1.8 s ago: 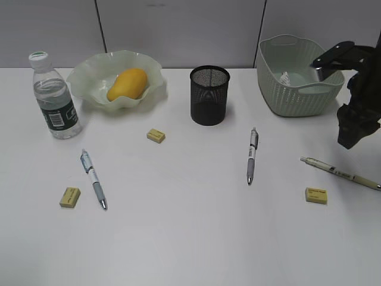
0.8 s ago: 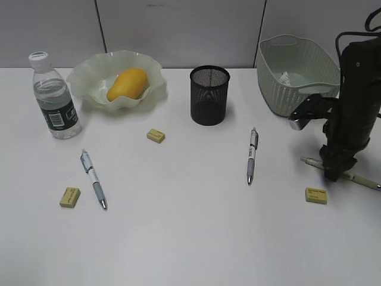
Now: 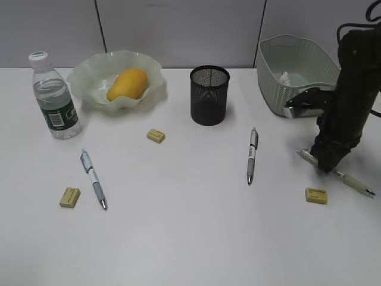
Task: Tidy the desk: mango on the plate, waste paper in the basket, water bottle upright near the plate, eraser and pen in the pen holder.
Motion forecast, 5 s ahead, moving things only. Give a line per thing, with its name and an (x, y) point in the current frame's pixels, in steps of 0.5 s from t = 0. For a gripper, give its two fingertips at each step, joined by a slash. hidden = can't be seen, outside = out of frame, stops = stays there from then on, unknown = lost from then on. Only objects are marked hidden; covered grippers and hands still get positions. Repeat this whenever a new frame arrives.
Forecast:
beige pen: (336, 172) (279, 96) (221, 20) (204, 37) (201, 74) (202, 89) stops
robot's right gripper: (325, 169)/(329, 165) (257, 82)/(262, 79) outside (196, 33)/(202, 32) (193, 60)/(201, 57) (192, 53)/(212, 44) (257, 100)/(276, 88) (270, 82)/(294, 73) (356, 129)/outside outside outside

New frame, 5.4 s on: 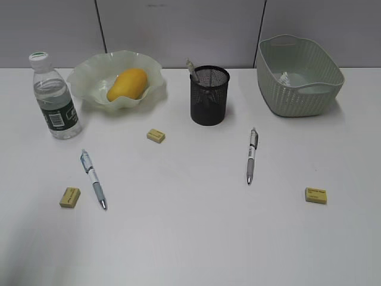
blue and white pen: (94, 179) (94, 179) (94, 179) (94, 179) (93, 180) (90, 181) (98, 162) (148, 82) (197, 7) (213, 32) (213, 63)
robot's left gripper: outside (42, 144)/(71, 143) (81, 164)/(103, 164) (85, 166)/(107, 165) (84, 176)/(106, 175) (86, 178)/(95, 178) (91, 175)/(96, 175) (146, 97)/(151, 96) outside (212, 29)/(217, 29) (210, 62)/(214, 63)

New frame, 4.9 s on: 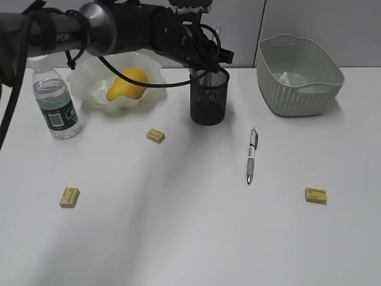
blue and white pen: (213, 58) (211, 78) (210, 83) stops
robot's left gripper: (210, 60)/(214, 61) (205, 57)/(222, 59) outside (142, 57)/(165, 65) (83, 81)/(107, 94) outside/(1, 203) outside outside stops
robot's right gripper: outside outside outside outside outside outside outside outside (367, 190)/outside (310, 153)/(338, 147) (281, 134)/(308, 135)

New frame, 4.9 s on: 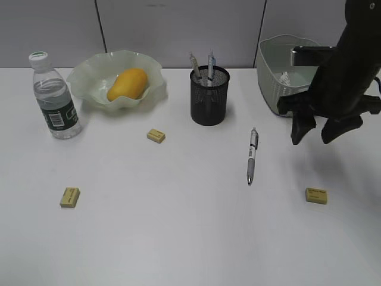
grey and white pen: (252, 155) (252, 155) (252, 155) (254, 158) (253, 140) (235, 61) (219, 32) (210, 39) (208, 63) (207, 86) (207, 87)
robot's right gripper: (294, 139)/(322, 139) (254, 133)/(278, 136) (245, 147)/(264, 151) (250, 156)/(257, 158) (249, 144)/(255, 144) (238, 46)/(244, 47) (212, 17)/(218, 17) (206, 47)/(211, 46) (200, 59)/(216, 56) (215, 67)/(239, 61) (254, 96)/(277, 86)

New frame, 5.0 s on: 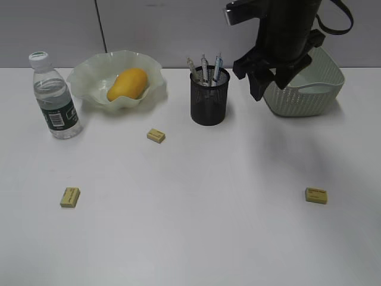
yellow eraser: (70, 197) (70, 197) (70, 197) (70, 197) (70, 197) (70, 197) (70, 197) (70, 197) (69, 197) (76, 176) (104, 98)
robot's left gripper: outside outside outside outside outside outside (43, 189)/(70, 201) (49, 180)/(75, 185) (60, 192)/(84, 196) (63, 196)/(74, 198) (100, 98)/(111, 97)
robot's right gripper: (254, 96)/(277, 86) (271, 81)/(297, 73) (354, 133)/outside outside outside stops

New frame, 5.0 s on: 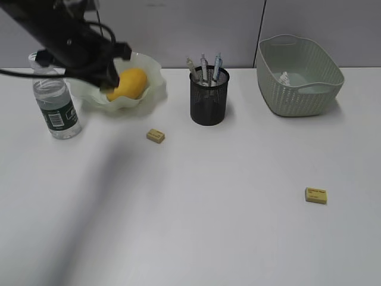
yellow eraser: (108, 86) (174, 5) hidden hidden hidden hidden hidden hidden hidden hidden hidden
robot's left gripper: (104, 84)/(115, 83) outside (204, 40)/(213, 38) (204, 52)/(215, 50) (200, 51)/(220, 47) (168, 51)/(191, 56) (83, 73)/(109, 86) (26, 119)/(54, 133) outside outside outside

